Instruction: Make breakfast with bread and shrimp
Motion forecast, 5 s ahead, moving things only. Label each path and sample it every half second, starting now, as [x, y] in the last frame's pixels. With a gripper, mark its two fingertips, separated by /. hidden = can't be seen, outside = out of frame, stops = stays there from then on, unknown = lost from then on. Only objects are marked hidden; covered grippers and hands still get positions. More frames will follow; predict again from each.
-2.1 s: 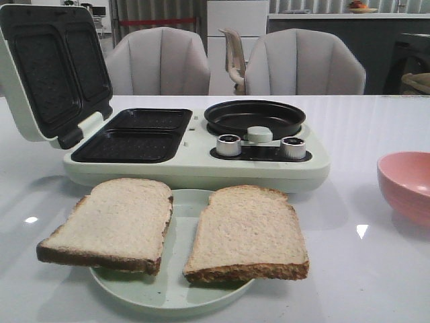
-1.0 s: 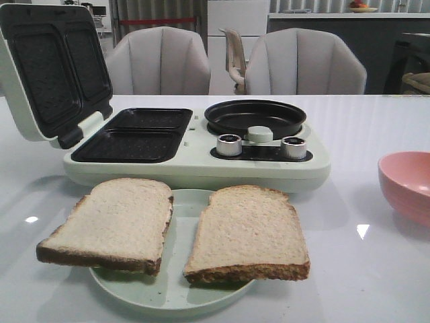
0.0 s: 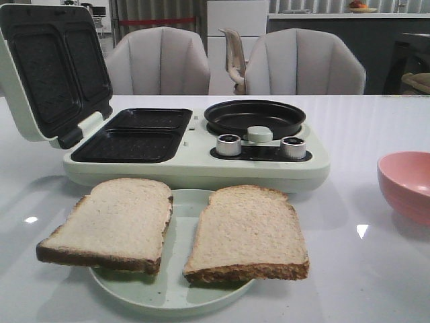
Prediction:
pale bread slice with dark crust: [111, 225] [111, 225] [111, 225] [111, 225] [110, 213] [103, 147] [96, 80] [95, 31] [120, 56] [144, 92] [147, 106]
robot's left gripper: outside outside outside outside [73, 198]/[72, 269] [84, 215]/[82, 262] [68, 189]/[70, 210] outside [74, 27]/[80, 42] [118, 68]/[122, 79] [121, 69]/[131, 95]

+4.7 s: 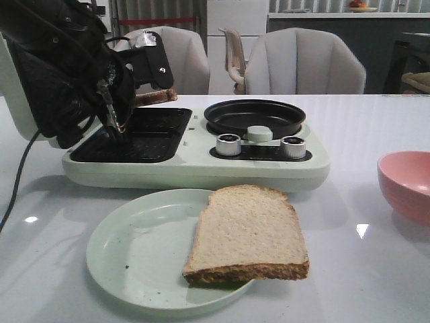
pale bread slice with dark crust: [144, 99] [148, 111] stops
bread slice with golden crust: [247, 233] [247, 233] [247, 233] [247, 233] [247, 233] [247, 233] [247, 233] [247, 233] [247, 232] [231, 167] [177, 75]
robot's left gripper: [124, 76]/[128, 87] [118, 56]/[130, 88] outside/[89, 23] outside outside outside outside outside stops
robot's right gripper: outside outside outside outside outside [389, 155]/outside [285, 221]/[323, 248] [268, 228]/[304, 252] [271, 238]/[290, 250] [263, 145]/[279, 159] [207, 36]/[219, 54]

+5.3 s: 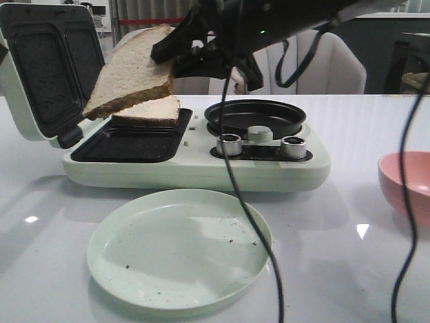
bread slice with golden crust: [131, 73] [119, 111] [122, 134] stops
mint green sandwich maker lid: [54, 73] [54, 73] [54, 73] [54, 73] [54, 73] [54, 73] [54, 73] [54, 73] [63, 71] [104, 91] [131, 111]
robot's right gripper: [152, 57]/[165, 72] [132, 92]/[157, 114] [142, 57]/[174, 75] outside outside outside stops

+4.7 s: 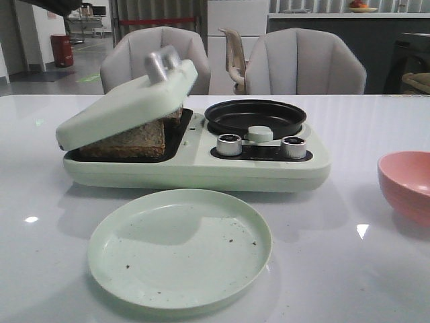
mint green sandwich maker lid: [129, 104] [133, 116] stops
pink bowl: [418, 186] [418, 186] [418, 186] [418, 186] [418, 186] [418, 186] [418, 186] [415, 182] [401, 130] [354, 50] [293, 14]
orange and white shrimp: hidden hidden hidden hidden hidden hidden hidden [408, 187] [402, 140] [347, 73] [280, 46]
orange and white shrimp: hidden hidden hidden hidden hidden hidden hidden [424, 186] [419, 138] [363, 72] [297, 46]
robot's left gripper: outside [76, 15]/[82, 11] outside outside stops

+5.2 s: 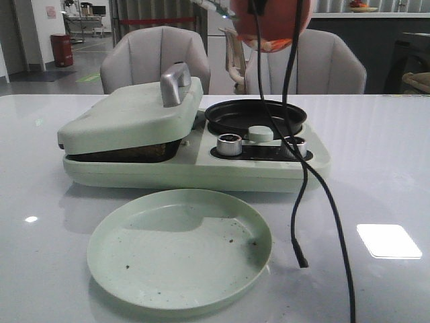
pink bowl: [272, 12] [274, 4] [269, 31] [277, 16] [290, 15] [384, 47] [422, 163] [423, 193] stops
orange and white shrimp: [259, 44] [255, 23] [253, 67] [257, 112] [244, 124] [240, 124] stops
orange and white shrimp: [277, 45] [276, 25] [273, 68] [284, 110] [280, 125] stops

